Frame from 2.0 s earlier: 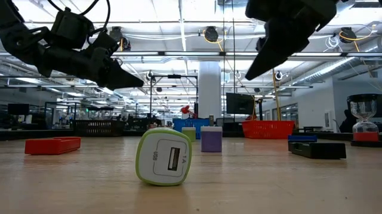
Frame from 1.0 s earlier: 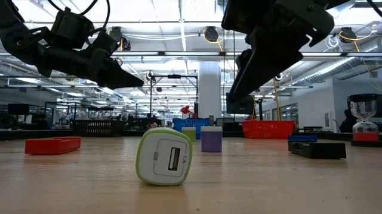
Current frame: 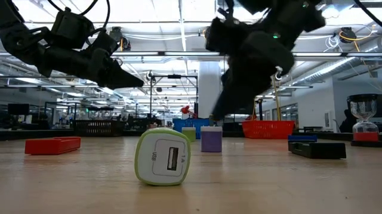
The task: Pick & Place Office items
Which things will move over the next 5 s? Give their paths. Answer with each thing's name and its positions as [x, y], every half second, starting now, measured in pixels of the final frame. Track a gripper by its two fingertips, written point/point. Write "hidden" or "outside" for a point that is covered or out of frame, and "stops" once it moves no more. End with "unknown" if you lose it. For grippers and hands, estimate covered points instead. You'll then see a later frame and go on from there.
purple and white charger: [211, 139] [211, 139] [234, 124] [260, 130] [269, 135] [269, 119] [272, 111] hidden hidden hidden hidden
robot's right gripper: [212, 118]/[210, 120] [210, 147]/[208, 143] [224, 124]/[226, 122] [265, 138]/[271, 137] [264, 136]/[271, 134] [271, 131]/[275, 130] [271, 112]/[274, 109] [285, 128]/[286, 124] [283, 129]/[285, 123] [276, 105]/[278, 102] [253, 84]/[254, 84]

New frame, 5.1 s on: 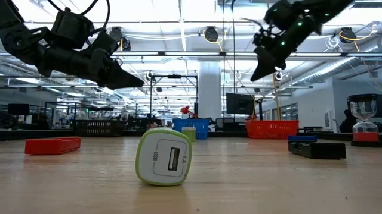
robot's left gripper: [144, 83]/[144, 82] [144, 82]/[144, 82] [149, 72]/[149, 70] [150, 80]/[151, 80] [122, 99]/[122, 98] [104, 102]/[104, 101] [92, 81]/[93, 79] [55, 106]/[55, 105] [45, 122]/[60, 115] [39, 143]/[53, 145] [27, 133]/[30, 137]
robot's right gripper: [250, 80]/[250, 80] [248, 54]/[248, 55] [258, 48]/[258, 48] [260, 34]/[260, 34] [261, 29]/[261, 29] [260, 31]/[260, 31] [249, 48]/[249, 48] [248, 37]/[248, 37] stops

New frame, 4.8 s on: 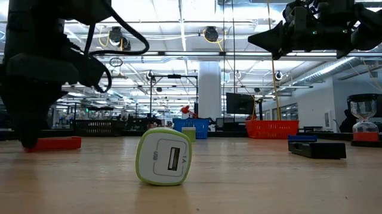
flat red block: [53, 144] [61, 144] [60, 143] [61, 143] [106, 113] [137, 125] [141, 137] [141, 139] [141, 139] [142, 137] [143, 132]
robot's left gripper: [18, 138]/[22, 143] [37, 130]/[40, 137] [43, 135]/[40, 144] [46, 146]/[40, 150] [89, 112]/[89, 113] [129, 128]/[131, 131] [129, 133]/[131, 136] [130, 114]/[133, 114] [129, 117]/[137, 116] [138, 136]/[139, 140] [140, 131]/[140, 132]

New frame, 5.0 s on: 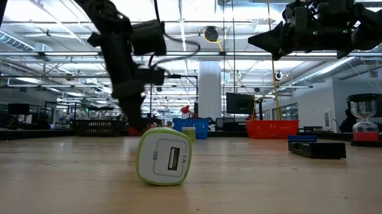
flat red block: [143, 132] hidden hidden hidden hidden hidden hidden [167, 109] [188, 103] hidden hidden
robot's left gripper: [140, 131]/[140, 132] [170, 94]/[170, 94] [160, 105]/[173, 101] [162, 127]/[181, 125] [158, 138]/[175, 138] [156, 138]/[169, 140] [155, 140]/[162, 142] [162, 112]/[169, 111] [185, 105]/[192, 102] [189, 123]/[197, 121] [189, 122]/[200, 119]

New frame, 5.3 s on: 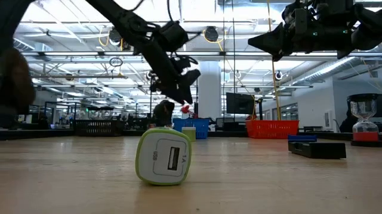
robot's left gripper: [184, 104]/[191, 104] [174, 84]/[175, 83] [150, 85]/[151, 85] [131, 81]/[131, 81] [129, 80]/[129, 79] [130, 79]/[129, 78] [132, 76]/[131, 75] stops
robot's right gripper: [248, 40]/[248, 40] [248, 42]/[248, 42] [247, 46]/[247, 46] [245, 38]/[245, 38] [246, 43]/[246, 43] [265, 58]/[265, 58] [260, 58]/[260, 58] [270, 64]/[270, 64] [283, 56]/[283, 56] [310, 62]/[310, 63] [340, 68]/[340, 70]

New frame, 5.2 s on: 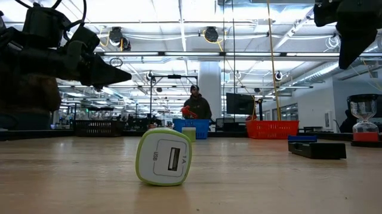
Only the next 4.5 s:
hourglass with red sand: [365, 121] [365, 121] [365, 121] [331, 108] [298, 96] [264, 97] [232, 108] [199, 119] stops
robot's right gripper: [345, 67]/[346, 69] [364, 92]/[362, 91] [365, 101]/[362, 100] [375, 120]/[372, 118] [328, 97]/[327, 103] [223, 95]/[222, 98] [205, 117]/[204, 118] [200, 116]/[199, 116] [217, 63]/[214, 67] [245, 72]/[244, 73]

